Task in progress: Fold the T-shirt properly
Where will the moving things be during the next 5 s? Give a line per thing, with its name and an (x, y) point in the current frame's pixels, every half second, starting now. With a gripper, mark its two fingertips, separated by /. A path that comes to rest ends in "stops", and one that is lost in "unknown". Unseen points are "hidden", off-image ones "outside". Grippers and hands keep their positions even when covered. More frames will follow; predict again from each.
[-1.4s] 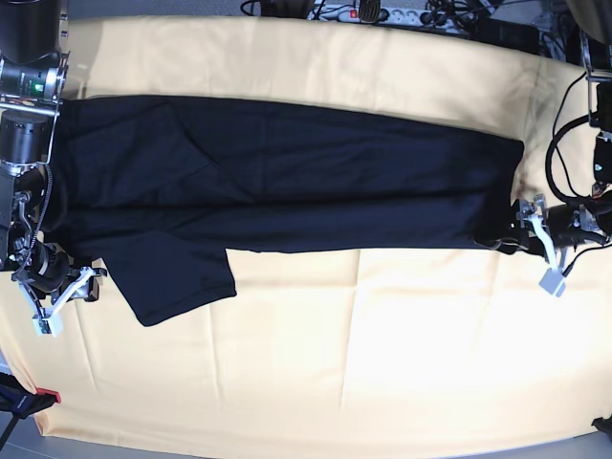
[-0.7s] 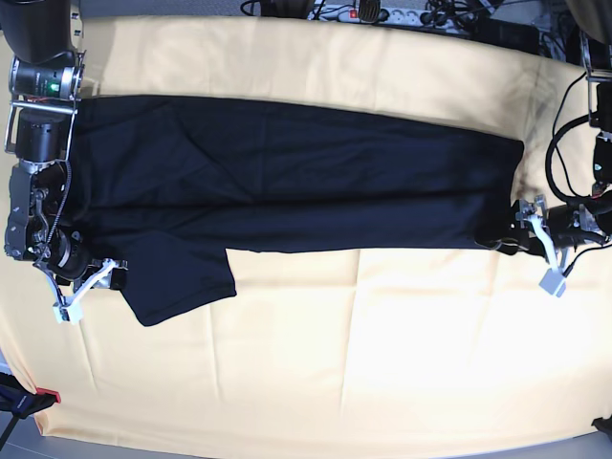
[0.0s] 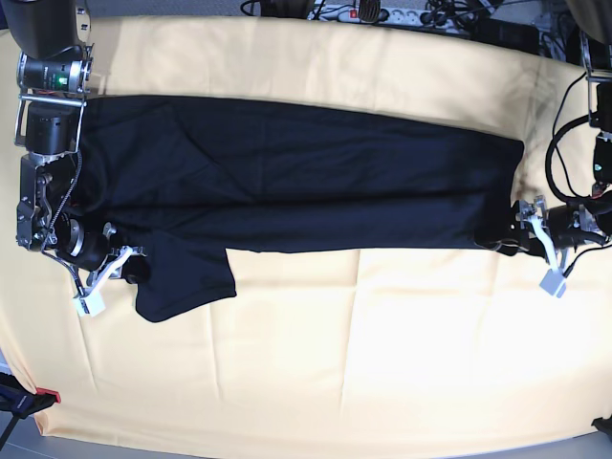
dark navy T-shirt: (265, 186) (266, 182) (268, 178) (270, 174) (269, 173) (268, 173) (268, 172) (268, 172) (268, 172) (268, 172) (294, 179)
robot's left gripper: (486, 248)/(468, 239) (485, 250)/(468, 241) (485, 250)/(468, 241) (485, 250)/(467, 241) (499, 262)/(481, 253) (552, 266)/(533, 257) (554, 253)/(537, 245) (508, 206)/(491, 202) (469, 194)/(456, 190) (462, 191)/(449, 186) (488, 199)/(487, 198)
robot's right gripper: (153, 282)/(151, 282) (168, 290)/(166, 291) (168, 205)/(166, 207) (158, 145)/(157, 147) (123, 143)/(116, 154) (124, 142)/(102, 176) (144, 188)/(143, 189) (143, 173)/(142, 173) stops

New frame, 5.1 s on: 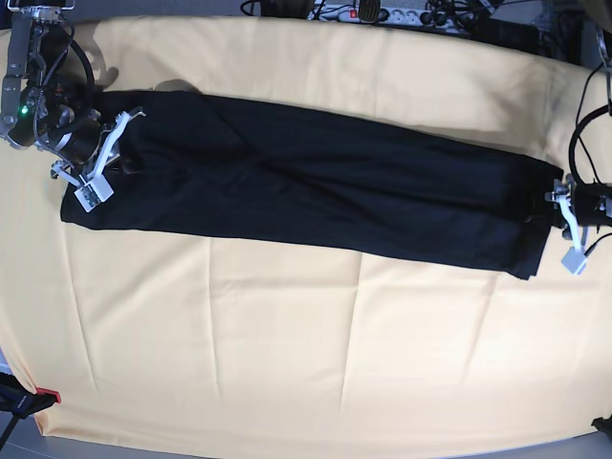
dark navy T-shirt: (300, 181) (305, 179) (309, 177) (298, 176) (283, 176) (272, 175) (265, 174) stops
robot's left gripper: (500, 209)/(500, 208) (532, 210)/(531, 209) (519, 207)/(519, 207) (505, 220)/(504, 219) (430, 183)/(430, 181) (371, 197)/(361, 171) (365, 206)/(351, 176) (341, 187)/(327, 161) (326, 181)/(314, 139) (372, 183)/(351, 148) (368, 195)/(348, 161)
robot's right gripper: (143, 172)/(142, 173) (143, 172)/(142, 173) (142, 175)/(140, 176) (150, 172)/(148, 172) (150, 172)/(149, 172) (153, 169)/(147, 171) (160, 168)/(147, 173) (160, 168)/(147, 173) (161, 169)/(147, 174) (166, 176)/(152, 181) (165, 186)/(152, 192)

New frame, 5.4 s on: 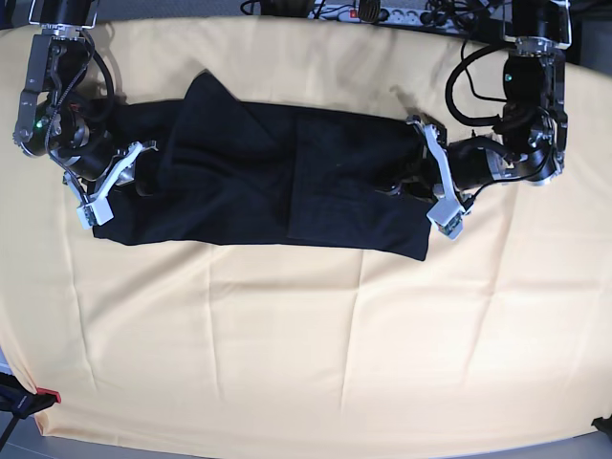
dark navy T-shirt: (264, 174) (262, 172) (261, 172) (261, 172) (261, 172) (251, 171) (206, 179) (239, 181) (269, 176) (275, 175) (276, 175)
robot's left gripper: (366, 184)/(366, 184) (394, 203)/(393, 202) (396, 198)/(396, 197) (394, 195)/(393, 195) (393, 194)/(392, 194) (393, 201)/(392, 201) (432, 238)/(414, 227) (427, 214)/(410, 202) (425, 212)/(409, 201) (425, 212)/(408, 201) (416, 204)/(401, 191)
robot's right gripper: (165, 186)/(152, 192) (161, 214)/(147, 220) (98, 211)/(75, 211) (126, 161)/(106, 156) (152, 168)/(139, 167) (133, 177)/(131, 178) (64, 216)/(60, 217) (172, 197)/(168, 200) (298, 191)/(294, 195) (404, 184)/(379, 221) (333, 240)/(300, 275)

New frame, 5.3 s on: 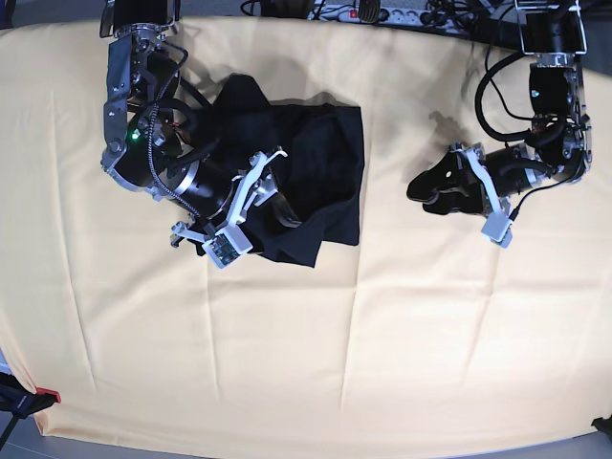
dark navy T-shirt: (276, 175) (277, 176) (282, 177) (291, 175) (291, 174) (290, 174) (289, 176) (282, 190) (269, 199) (261, 188) (260, 184)
robot's left gripper: (416, 207)/(401, 194) (416, 207)/(401, 194) (416, 207)/(401, 194) (416, 207)/(401, 194) (394, 179)/(394, 179) (296, 82)/(296, 81) (293, 111)/(293, 110) (304, 180)/(304, 179) (298, 230)/(298, 230) (333, 184)/(333, 184) (344, 126)/(344, 125)
robot's right gripper: (302, 224)/(268, 250) (279, 221)/(277, 222) (366, 213)/(365, 214) (430, 240)/(413, 266) (314, 268)/(312, 269) (261, 268)/(260, 269) (247, 238)/(247, 239) (231, 175)/(230, 176) (242, 109)/(241, 110) (193, 144)/(192, 145) (201, 166)/(200, 167)

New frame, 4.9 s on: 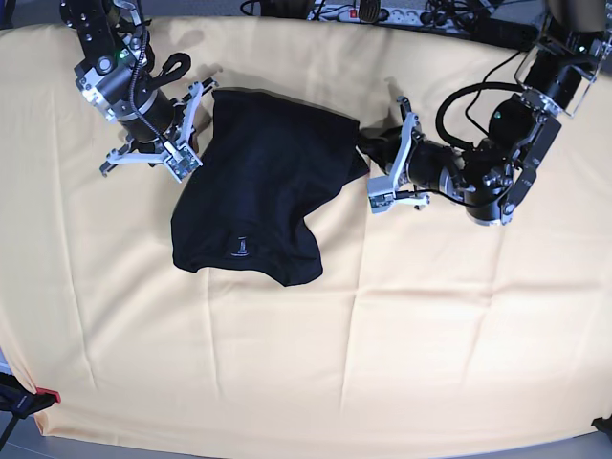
dark navy T-shirt: (263, 186) (249, 180) (246, 180) (247, 181) (248, 182) (248, 183) (249, 184) (256, 186) (255, 183) (251, 179) (251, 179)
robot's left gripper: (351, 134)/(351, 134) (292, 88)/(292, 88) (311, 117)/(311, 116) (263, 146)/(262, 146) (277, 175)/(277, 174) (244, 191)/(244, 190) (240, 148)/(240, 147) (269, 134)/(269, 134) (287, 197)/(286, 196) (288, 228)/(287, 227) (334, 163)/(334, 162)
robot's right gripper: (198, 163)/(197, 165) (198, 168)/(196, 169) (215, 153)/(213, 155) (218, 141)/(217, 142) (218, 128)/(217, 129) (227, 128)/(226, 129) (226, 129)/(224, 130) (220, 158)/(218, 159) (213, 134)/(212, 135) (207, 183)/(205, 184) (151, 149)/(149, 150)

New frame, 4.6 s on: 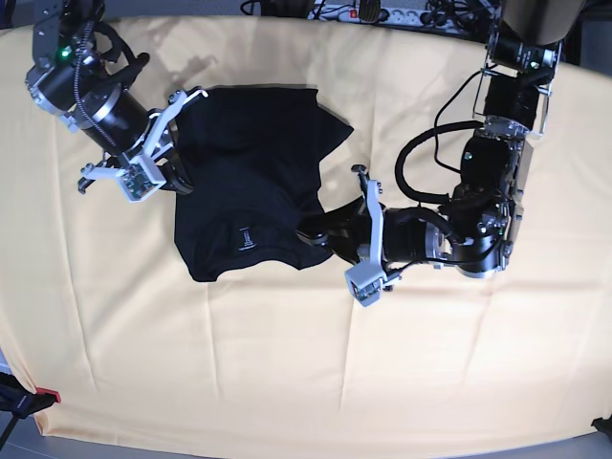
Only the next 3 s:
robot's left gripper: (291, 227)/(291, 226) (345, 153)/(345, 152) (406, 58)/(406, 57) outside outside outside outside
robot's right gripper: (198, 187)/(197, 188) (135, 136)/(134, 137) (105, 41)/(103, 42) outside outside outside outside

